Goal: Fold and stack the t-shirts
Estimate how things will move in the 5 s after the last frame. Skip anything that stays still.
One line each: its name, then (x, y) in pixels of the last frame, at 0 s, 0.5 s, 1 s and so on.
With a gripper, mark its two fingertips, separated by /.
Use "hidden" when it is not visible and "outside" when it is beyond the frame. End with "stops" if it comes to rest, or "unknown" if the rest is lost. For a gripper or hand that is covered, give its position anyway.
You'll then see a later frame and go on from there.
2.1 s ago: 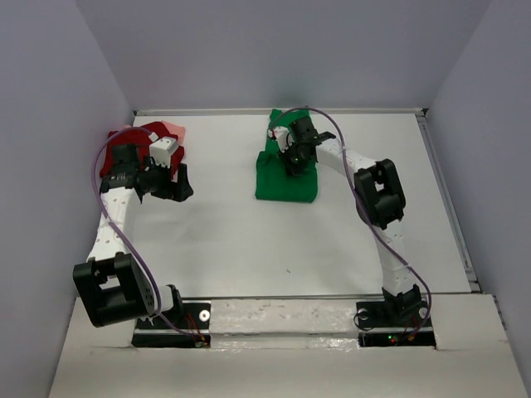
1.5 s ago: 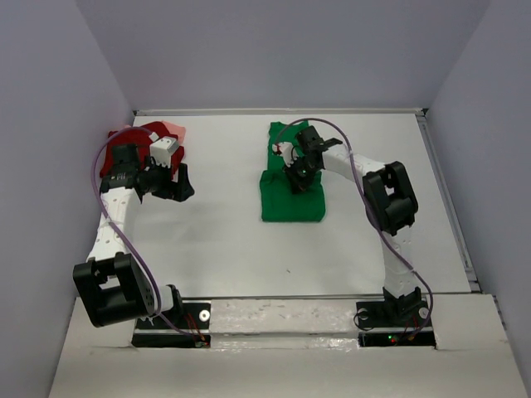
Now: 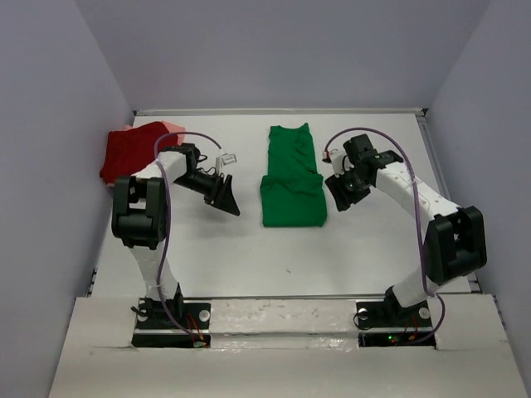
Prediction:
green t-shirt: (293, 179) (293, 179) (293, 179) (293, 179) (293, 179) (293, 179) (293, 179) (294, 178) (295, 175) (294, 169) (293, 162)
robot's left gripper: (234, 210)/(240, 213) (251, 218)/(255, 220) (259, 220)/(262, 221) (269, 226)/(271, 227) (270, 227)/(271, 227) (273, 228)/(273, 228) (273, 228)/(273, 228) (273, 222)/(273, 222) (271, 217)/(271, 217) (269, 181)/(269, 181) (267, 176)/(267, 176)
robot's right gripper: (337, 210)/(348, 202) (334, 217)/(344, 212) (330, 217)/(340, 212) (330, 218)/(340, 213) (328, 219)/(338, 214) (327, 220)/(337, 215) (324, 223)/(330, 221) (325, 220)/(325, 220) (329, 211)/(329, 211) (325, 188)/(325, 188) (321, 168)/(321, 168)

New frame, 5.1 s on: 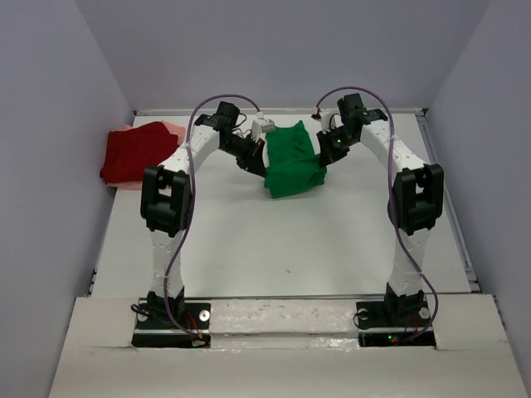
green t-shirt: (293, 161) (291, 156) (290, 151) (290, 143) (290, 138) stops
robot's left gripper: (267, 175)/(267, 175) (262, 155)/(262, 155) (261, 150)/(261, 150) (262, 136)/(262, 136) (264, 137)/(264, 137) (255, 133)/(274, 146) (221, 112)/(244, 124) (172, 145)/(198, 151) (165, 148)/(193, 154) (203, 157)/(223, 164) (279, 179)/(286, 182)
robot's right gripper: (321, 165)/(321, 165) (318, 159)/(318, 159) (316, 149)/(316, 149) (313, 141)/(313, 141) (313, 134)/(313, 134) (305, 139)/(323, 128) (313, 117)/(333, 104) (325, 125)/(325, 125) (304, 161)/(310, 155) (307, 166)/(314, 160) (334, 152)/(342, 149)

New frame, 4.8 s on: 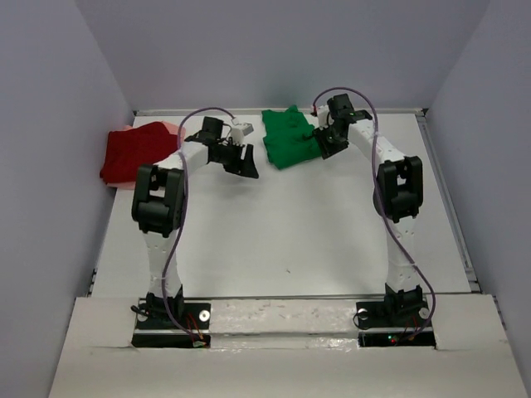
green t-shirt: (292, 138) (292, 138) (292, 138) (294, 139) (295, 139) (295, 139) (294, 139) (290, 141) (287, 146) stops
robot's left gripper: (249, 173)/(259, 176) (283, 169)/(290, 172) (279, 163)/(287, 166) (287, 168)/(293, 171) (287, 168)/(287, 168) (287, 168)/(287, 168) (286, 168)/(286, 168) (272, 168)/(272, 168) (269, 175)/(269, 175) stops
robot's right gripper: (323, 158)/(330, 154) (333, 144)/(341, 140) (327, 145)/(335, 142) (325, 145)/(332, 142) (324, 150)/(331, 147) (327, 148)/(327, 148) (328, 150)/(328, 150) (335, 150)/(336, 150) (323, 163)/(327, 162) (313, 161)/(320, 160) (307, 169)/(313, 169)

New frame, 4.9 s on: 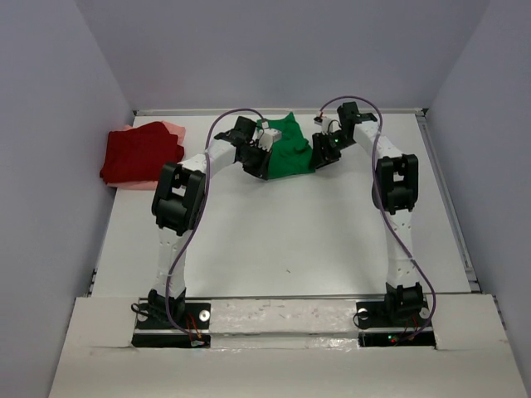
green t-shirt: (285, 148) (285, 149) (281, 158) (285, 165) (284, 173) (283, 182) stops
robot's left gripper: (269, 179)/(269, 179) (268, 179)/(268, 179) (262, 191)/(262, 191) (260, 197)/(260, 197) (260, 208)/(260, 208) (254, 216)/(257, 220) (245, 182)/(252, 189) (206, 170)/(214, 173) (192, 172)/(201, 175) stops
robot's right gripper: (308, 168)/(315, 168) (307, 174)/(307, 174) (315, 178)/(315, 178) (318, 188)/(318, 188) (323, 200)/(323, 200) (324, 205)/(335, 201) (320, 175)/(329, 168) (293, 178)/(299, 170) (288, 184)/(293, 174) (283, 192)/(288, 182) (286, 188)/(286, 188)

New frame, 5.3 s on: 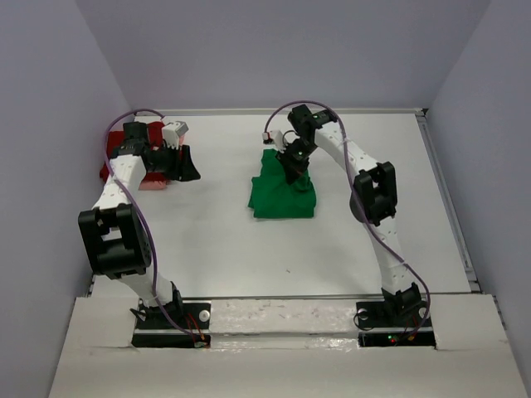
green t-shirt: (284, 186) (285, 180) (285, 177) (285, 168) (285, 161) stops
robot's left gripper: (191, 173)/(200, 176) (191, 171)/(200, 175) (191, 173)/(200, 176) (190, 173)/(200, 176) (190, 175)/(200, 179) (191, 176)/(200, 179) (188, 173)/(202, 178) (193, 177)/(209, 182) (188, 175)/(205, 180) stops
robot's right gripper: (288, 183)/(288, 183) (292, 167)/(292, 167) (287, 157)/(287, 157) (287, 148)/(287, 148) (287, 149)/(287, 149) (286, 149)/(297, 133) (291, 129)/(305, 110) (287, 139)/(287, 139) (270, 171)/(270, 171) (264, 169)/(264, 169) (265, 181)/(265, 181)

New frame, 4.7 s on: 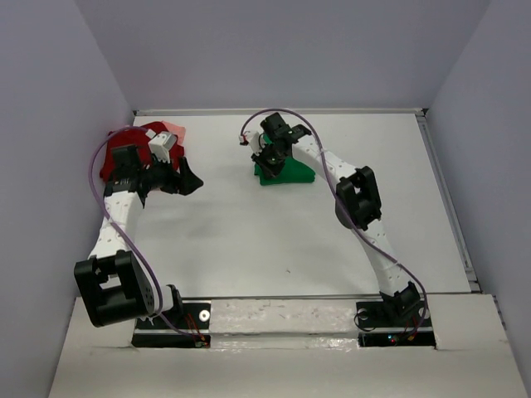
green t-shirt: (284, 158) (284, 159) (284, 159) (284, 159) (284, 159) (284, 159) (286, 167) (288, 173) (290, 178) stops
robot's right gripper: (265, 179)/(265, 179) (264, 181)/(264, 181) (265, 181)/(265, 181) (269, 169)/(272, 163) (278, 167)/(278, 167) (277, 170)/(277, 170) (281, 186)/(281, 186) (280, 186)/(283, 181) (278, 203)/(281, 193) (273, 210)/(277, 199) (268, 206)/(272, 194)

